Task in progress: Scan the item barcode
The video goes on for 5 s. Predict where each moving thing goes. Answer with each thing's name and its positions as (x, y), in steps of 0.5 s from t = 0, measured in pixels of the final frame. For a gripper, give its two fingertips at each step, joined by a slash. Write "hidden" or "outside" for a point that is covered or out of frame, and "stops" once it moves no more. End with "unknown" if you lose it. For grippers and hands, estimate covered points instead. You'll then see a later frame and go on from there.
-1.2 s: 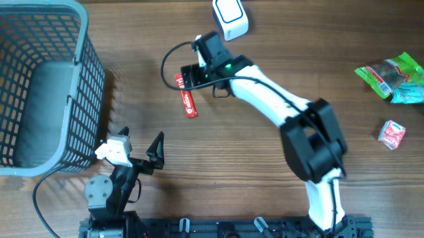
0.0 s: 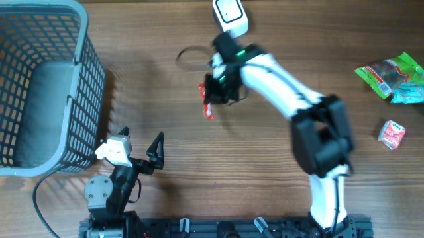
red stick packet: (206, 101) (212, 112) (210, 109) (209, 103) (216, 65) (217, 25) (259, 43) (336, 93) (367, 111) stops
robot's right gripper: (205, 103)/(206, 103) (217, 113)/(217, 114) (205, 113)/(205, 114) (205, 99)/(205, 99) (225, 66)/(225, 67) (217, 23)/(217, 23) (237, 44)/(237, 45) (364, 85)/(365, 85) (388, 61)/(418, 86) outside (410, 151)/outside

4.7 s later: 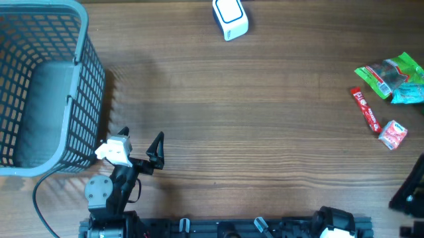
robot's left gripper: (129, 128)/(161, 133) (129, 128)/(161, 133) (129, 128)/(161, 133) (129, 128)/(161, 133) (129, 128)/(161, 133) (115, 128)/(148, 125) (116, 127)/(150, 126) (118, 129)/(151, 127) (112, 127)/(146, 125) stops
robot's right gripper: outside (372, 126)/(421, 124) (330, 113)/(367, 112) (311, 120)/(346, 121) stops

